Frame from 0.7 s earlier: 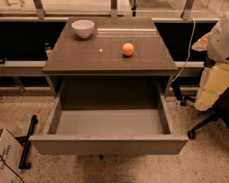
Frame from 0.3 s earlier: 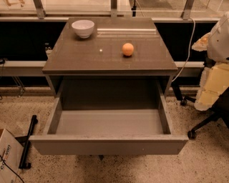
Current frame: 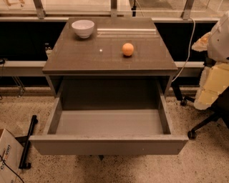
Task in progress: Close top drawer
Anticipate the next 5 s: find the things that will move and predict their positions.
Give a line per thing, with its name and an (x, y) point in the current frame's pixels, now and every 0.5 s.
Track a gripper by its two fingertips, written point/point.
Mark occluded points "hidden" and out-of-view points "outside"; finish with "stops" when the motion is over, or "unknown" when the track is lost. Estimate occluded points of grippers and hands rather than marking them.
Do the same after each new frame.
grey top drawer: (109, 115) (109, 115) (109, 115) (109, 115) (109, 115) (109, 115) (109, 115) (109, 115) (109, 114) (109, 113) (109, 106)
robot gripper with yellow fingers: (193, 48)/(200, 107) (187, 68)/(191, 98) (180, 87)/(183, 99) (175, 105)/(177, 110) (171, 125)/(174, 129) (170, 132)/(172, 137) (170, 140)/(171, 144) (169, 148)/(171, 153) (166, 150)/(168, 154) (164, 148)/(166, 152) (162, 141)/(164, 145)

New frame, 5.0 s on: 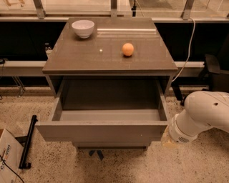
grey top drawer: (109, 106) (109, 106) (110, 105) (110, 101) (110, 96) (110, 92) (110, 88) stops
robot gripper with yellow fingers: (162, 141)/(164, 145) (161, 140)/(163, 144) (154, 130)/(155, 134) (148, 119)/(149, 123) (145, 107)/(144, 119) (145, 95)/(141, 118) (144, 82)/(138, 118) (143, 78)/(134, 113) (146, 81)/(137, 118) (150, 86)/(143, 126) (147, 99)/(143, 128)

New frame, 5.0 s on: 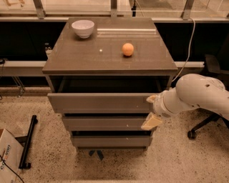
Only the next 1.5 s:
robot gripper with yellow fingers: (147, 99)/(143, 128) (143, 112)/(142, 122) (141, 111)/(142, 115) (140, 107)/(141, 110)

